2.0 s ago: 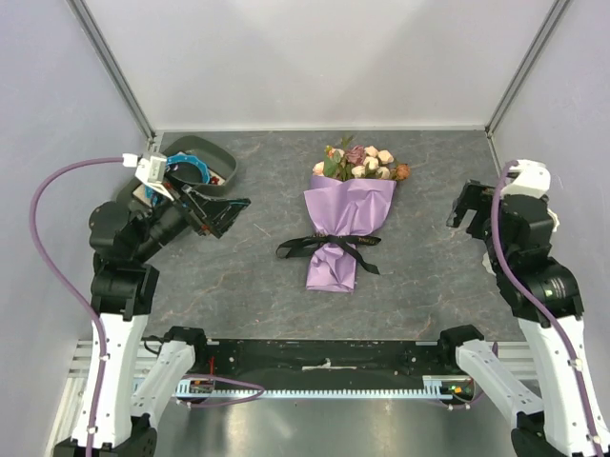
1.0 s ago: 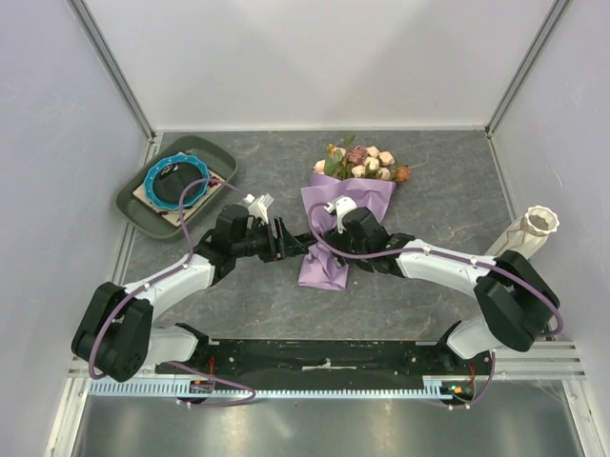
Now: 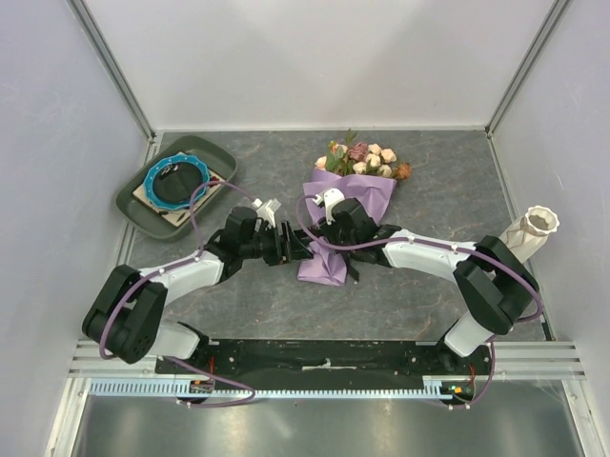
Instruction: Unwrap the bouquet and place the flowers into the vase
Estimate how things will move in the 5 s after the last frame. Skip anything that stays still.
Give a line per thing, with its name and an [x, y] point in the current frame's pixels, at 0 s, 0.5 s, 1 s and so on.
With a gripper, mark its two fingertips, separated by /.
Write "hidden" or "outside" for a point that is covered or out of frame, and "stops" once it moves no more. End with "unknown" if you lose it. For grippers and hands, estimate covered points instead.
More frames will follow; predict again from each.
black ribbon: [326, 243] [327, 242] [328, 241] [326, 237] [324, 226] [327, 217] [351, 235] [367, 248] stops
robot's left gripper: [300, 258]/[312, 256] [304, 263]/[317, 261] [305, 263]/[318, 260] [305, 264]/[319, 260] [309, 266]/[316, 263] [309, 266]/[309, 266] [293, 259]/[307, 256] [293, 238]/[303, 233] [298, 248]/[307, 243] [290, 241]/[298, 238] [283, 245]/[295, 241]
robot's right gripper: [328, 240]/[334, 236] [329, 236]/[336, 231] [329, 236]/[334, 232] [328, 231]/[328, 231] [325, 207]/[325, 207] [359, 150]/[359, 150] [416, 240]/[429, 241] [336, 213]/[350, 211] [332, 226]/[335, 225] [313, 204]/[313, 204] [346, 201]/[357, 200]

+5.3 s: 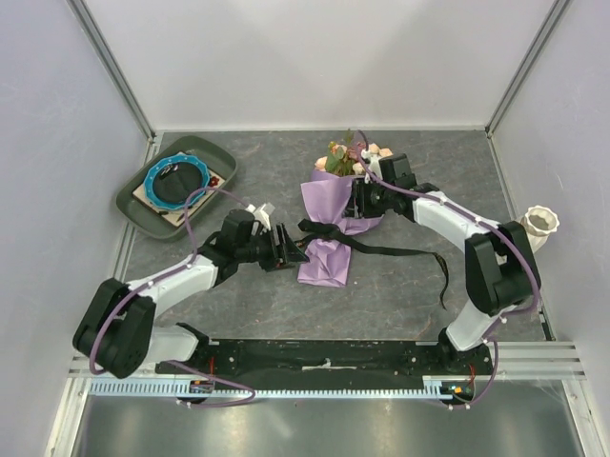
black ribbon: [367, 248] [365, 249] [362, 252] [362, 253] [361, 253] [361, 254] [361, 254] [361, 253] [356, 253] [342, 250] [328, 255]
purple and pink wrapping paper: [341, 223] [336, 224] [330, 225] stops
robot's left gripper: [296, 264]/[308, 259] [304, 273]/[315, 269] [305, 273]/[315, 270] [300, 264]/[311, 261] [301, 274]/[309, 271] [301, 274]/[309, 271] [301, 275]/[308, 272] [300, 274]/[308, 272] [299, 274]/[307, 272] [268, 233]/[279, 234] [212, 232]/[223, 233]
robot's right gripper: [343, 216]/[353, 215] [330, 231]/[338, 230] [329, 227]/[329, 227] [323, 223]/[332, 221] [313, 235]/[320, 232] [312, 239]/[321, 236] [316, 235]/[321, 233] [317, 233]/[321, 231] [311, 227]/[311, 227] [258, 205]/[258, 205] [218, 246]/[227, 239]

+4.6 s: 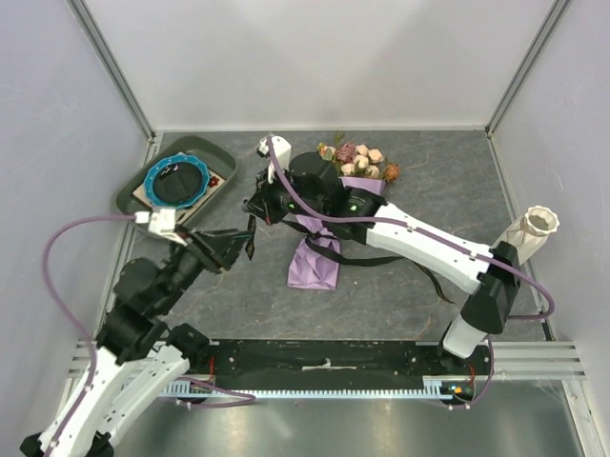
black ribbon: [338, 248] [324, 257] [322, 257] [322, 257] [322, 257] [322, 257] [293, 253] [283, 248] [294, 216] [313, 223] [301, 231]
robot's left gripper: [239, 228]/[249, 229] [224, 232]/[238, 231] [271, 246]/[288, 237] [266, 267]/[276, 244] [254, 269]/[265, 249] [221, 274]/[236, 254] [211, 293]/[227, 270] [225, 274]/[225, 274] [243, 181]/[243, 181] [318, 165]/[318, 165] [323, 173]/[323, 173]
robot's right gripper: [244, 207]/[244, 207] [245, 258]/[261, 248] [343, 245]/[366, 243] [366, 250]/[379, 267] [387, 236]/[404, 261] [406, 240]/[411, 247] [356, 198]/[356, 198] [315, 185]/[315, 185] [312, 201]/[312, 201] [282, 264]/[282, 264] [239, 257]/[246, 248]

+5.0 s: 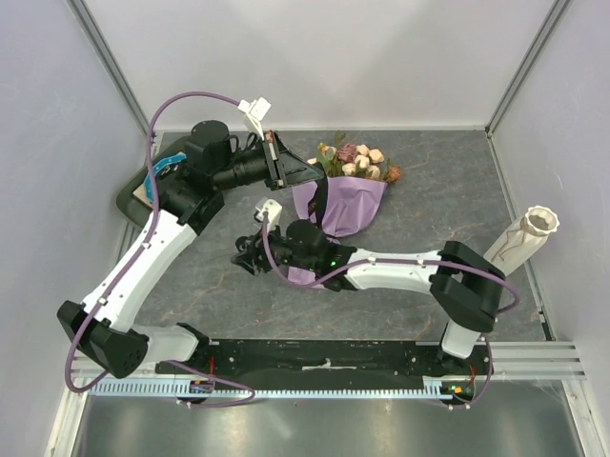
black ribbon: [299, 231] [284, 241] [281, 250] [280, 256] [277, 256] [276, 252] [288, 233] [322, 205] [388, 168] [444, 195] [459, 231]
robot's left gripper: [323, 173]/[323, 173] [322, 190]/[322, 190] [281, 237]/[281, 237] [259, 254]/[267, 252] [301, 243]/[306, 242] [314, 265]/[314, 265] [310, 272]/[310, 272] [309, 271]/[309, 271] [309, 271]/[310, 270] [308, 270]/[310, 269] [307, 266]/[312, 264]
robot's right gripper: [232, 258]/[243, 245] [294, 280]/[314, 259] [347, 244]/[358, 240] [324, 240]/[331, 233] [322, 238]/[326, 233] [325, 236]/[325, 236] [333, 216]/[333, 216] [348, 176]/[348, 176] [439, 80]/[439, 80] [538, 89]/[538, 89] [512, 164]/[512, 164]

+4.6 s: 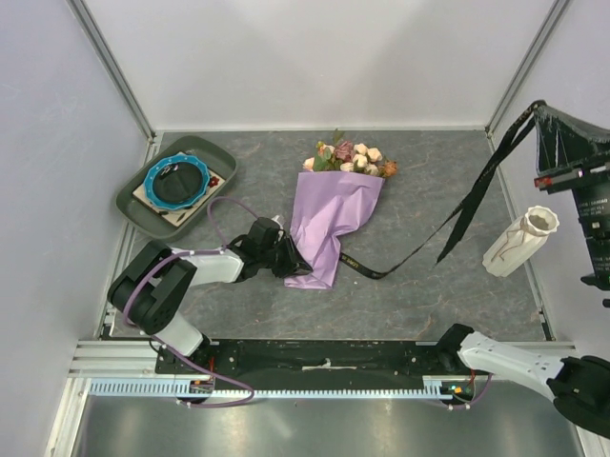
black ribbon: [457, 209] [460, 240] [462, 271] [462, 296] [453, 298] [443, 299] stops
purple and pink wrapping paper: [330, 224] [330, 224] [331, 224] [332, 224] [332, 224] [332, 224] [336, 226] [350, 231] [351, 233] [356, 235] [356, 238]
robot's left gripper: [307, 270]/[311, 269] [308, 264]/[313, 262] [307, 255]/[314, 252] [307, 244]/[316, 241] [295, 232]/[311, 226] [287, 236]/[305, 229] [309, 241]/[309, 241] [368, 251]/[375, 252] [350, 258]/[366, 261] [331, 253]/[347, 254] [302, 245]/[317, 244]
robot's right gripper: [539, 102]/[539, 102] [554, 171]/[554, 171] outside [472, 229]/[472, 229] [485, 260]/[486, 262] [495, 249]/[511, 266] [390, 239]/[423, 239] [402, 221]/[434, 226] [378, 200]/[412, 205] [369, 224]/[398, 229] [346, 239]/[369, 243]

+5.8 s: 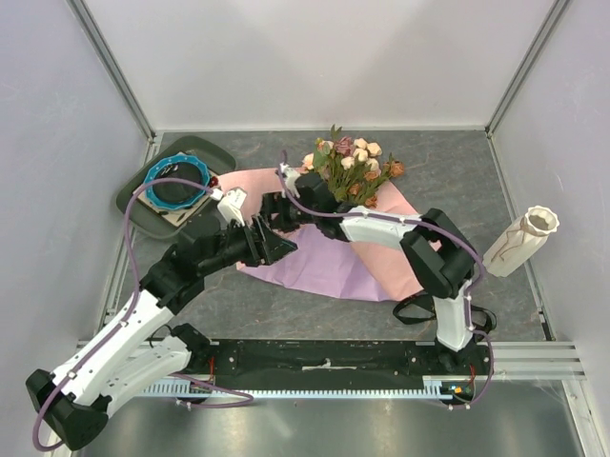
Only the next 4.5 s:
purple and pink wrapping paper: [335, 235] [335, 237] [338, 239] [334, 253] [326, 264] stops
peach flower stem: [319, 195] [319, 195] [319, 195] [319, 195] [319, 195] [319, 195] [319, 190] [319, 186] [305, 139] [304, 112]
robot's left gripper: [281, 245]/[296, 244] [295, 254]/[311, 250] [286, 243]/[301, 239] [285, 232]/[301, 229] [296, 263]/[310, 258] [308, 211]/[321, 204] [315, 214]/[319, 212] [317, 204]/[317, 204] [304, 166]/[304, 166] [301, 151]/[301, 151]
robot's right gripper: [251, 230]/[270, 225] [322, 216]/[343, 212] [309, 266]/[322, 258] [321, 331]/[334, 321] [331, 221]/[354, 223] [349, 233]/[375, 233] [354, 235]/[381, 234] [356, 238]/[383, 237] [357, 242]/[384, 240] [348, 229]/[372, 225]

